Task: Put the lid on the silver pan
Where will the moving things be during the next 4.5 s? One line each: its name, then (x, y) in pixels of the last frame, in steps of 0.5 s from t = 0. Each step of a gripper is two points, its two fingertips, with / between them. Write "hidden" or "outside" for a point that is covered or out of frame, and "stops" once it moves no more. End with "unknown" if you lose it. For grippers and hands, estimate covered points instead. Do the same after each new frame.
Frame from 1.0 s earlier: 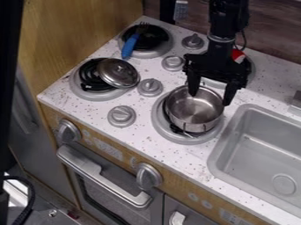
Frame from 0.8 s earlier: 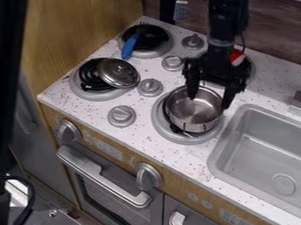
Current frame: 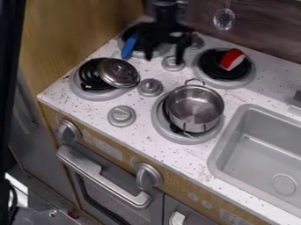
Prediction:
silver lid: (118, 73) (118, 73) (118, 73) (118, 73) (120, 73) (119, 74) (136, 81) (157, 89) (175, 96) (193, 103)
black robot gripper: (148, 60)/(179, 64) (128, 58)/(156, 63) (115, 59)/(142, 65) (112, 63)/(139, 70) (114, 65)/(132, 70) (117, 66)/(127, 69) (133, 72)/(144, 74) (153, 78)/(165, 81) (170, 86)/(184, 90) (187, 94)/(203, 99)

